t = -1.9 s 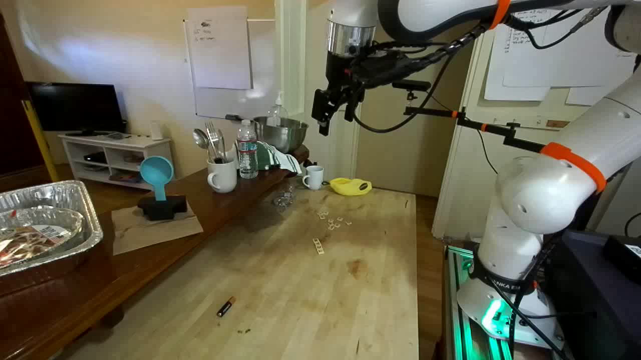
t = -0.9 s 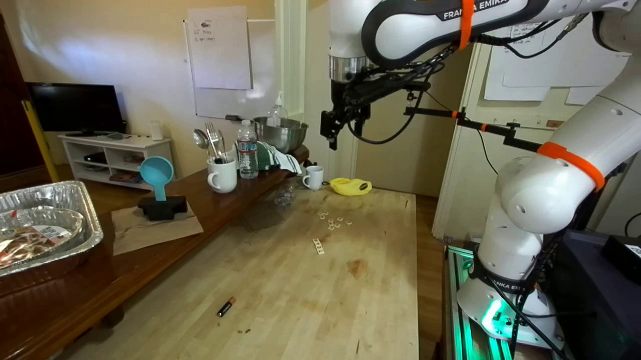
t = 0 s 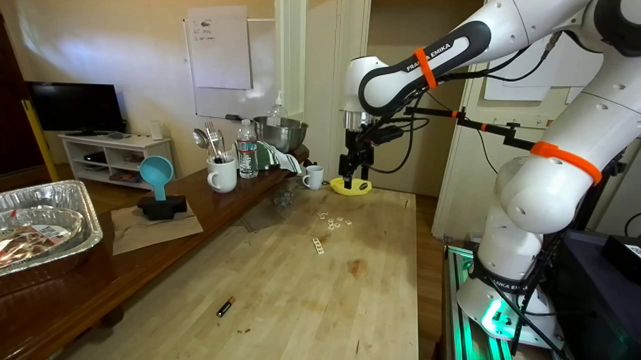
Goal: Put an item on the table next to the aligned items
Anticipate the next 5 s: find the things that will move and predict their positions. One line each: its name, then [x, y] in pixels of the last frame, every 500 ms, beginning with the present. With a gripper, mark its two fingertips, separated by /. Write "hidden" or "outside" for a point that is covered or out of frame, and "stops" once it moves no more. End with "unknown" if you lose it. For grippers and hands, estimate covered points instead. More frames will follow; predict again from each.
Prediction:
gripper: [364, 180]/[349, 188] [363, 187]/[352, 195] [363, 189]/[353, 199] [352, 203]/[345, 215] [351, 210]/[343, 222] [347, 206]/[338, 218] [341, 215]/[336, 222] [337, 222]/[337, 222] stops

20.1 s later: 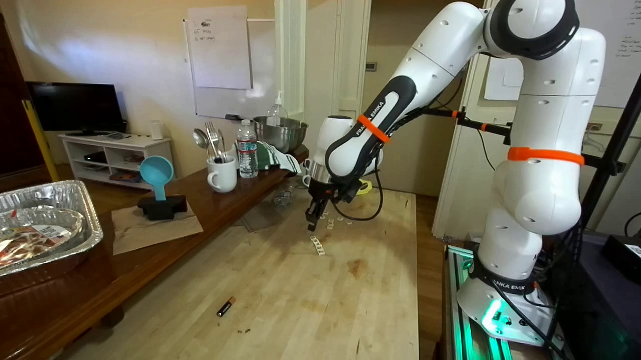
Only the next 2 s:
gripper: [312, 230]/[312, 230] [316, 226]/[316, 231] [318, 221]/[324, 233] [320, 216]/[327, 231] [322, 215]/[329, 230]

